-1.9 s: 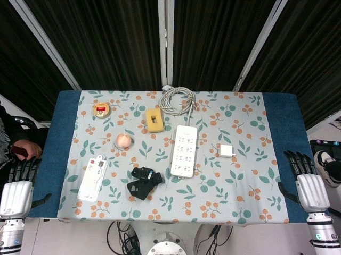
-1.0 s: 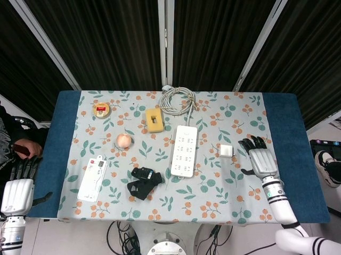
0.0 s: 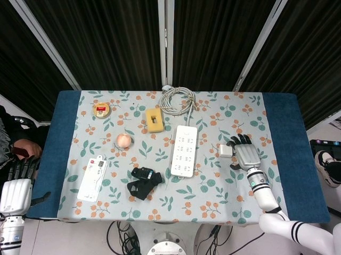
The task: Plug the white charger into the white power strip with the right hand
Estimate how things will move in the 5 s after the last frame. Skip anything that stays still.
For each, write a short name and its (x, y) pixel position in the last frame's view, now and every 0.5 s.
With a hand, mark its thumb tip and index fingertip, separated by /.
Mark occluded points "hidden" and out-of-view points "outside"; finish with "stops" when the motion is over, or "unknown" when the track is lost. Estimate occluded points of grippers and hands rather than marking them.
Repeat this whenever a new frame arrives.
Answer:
white charger: (226, 151) (225, 152) (225, 153) (225, 152) (220, 151) (215, 149) stops
left robot hand: (50, 192)/(40, 157) (48, 193)/(38, 159) (47, 194)/(37, 160) (47, 195)/(36, 161) (47, 196)/(36, 162) (47, 196)/(36, 162) (47, 196)/(36, 161) (47, 196)/(36, 161) (47, 196)/(36, 161) (46, 197)/(34, 163) (45, 197)/(33, 163)
right robot hand: (231, 165)/(227, 145) (228, 160)/(225, 147) (228, 157)/(222, 144) (226, 157)/(219, 142) (221, 155)/(217, 144) (216, 154)/(216, 145) (216, 155)/(216, 145) (218, 155)/(216, 145) (221, 157)/(215, 143) (218, 156)/(211, 142) (216, 155)/(210, 142)

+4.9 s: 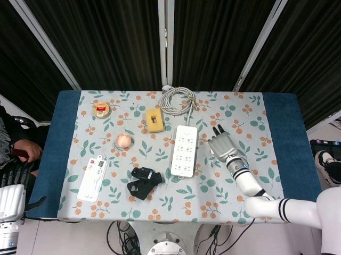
white charger: (216, 151) (215, 147) (204, 145) (192, 144) (187, 144) (185, 144) stops
right robot hand: (216, 155)/(209, 142) (216, 152)/(211, 141) (204, 151)/(201, 140) (192, 150)/(190, 139) (188, 150)/(186, 139) (186, 150)/(184, 140) (185, 150)/(184, 140) (185, 151)/(183, 140) (185, 151)/(182, 140) (189, 157)/(184, 137) (179, 153)/(176, 143)

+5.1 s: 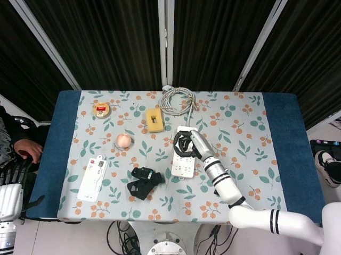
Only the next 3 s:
right robot hand: (177, 151)/(174, 145) (167, 148)/(164, 141) (167, 149)/(165, 143) (170, 150)/(167, 144) (172, 150)/(170, 144) (177, 149)/(175, 144) (191, 149)/(188, 142)

